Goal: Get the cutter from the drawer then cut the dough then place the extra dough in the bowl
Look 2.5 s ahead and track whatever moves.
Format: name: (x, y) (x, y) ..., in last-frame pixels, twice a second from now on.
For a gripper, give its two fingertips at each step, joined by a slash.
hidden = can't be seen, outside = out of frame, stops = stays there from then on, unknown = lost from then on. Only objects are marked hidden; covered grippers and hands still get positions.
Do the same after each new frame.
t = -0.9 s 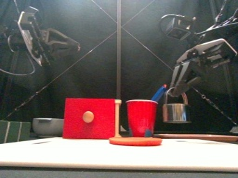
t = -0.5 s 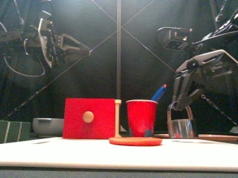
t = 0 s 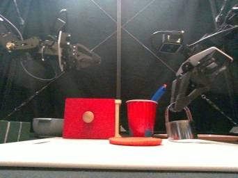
left gripper: (100, 59)/(100, 62) (108, 67)/(107, 70) (103, 94)/(100, 95) (100, 113)/(96, 113) stops
right gripper: (176, 111)/(171, 109) (159, 98)/(156, 96) (138, 91)/(135, 89) (103, 109)/(100, 107) (94, 116)/(92, 112) (85, 122)/(84, 117)

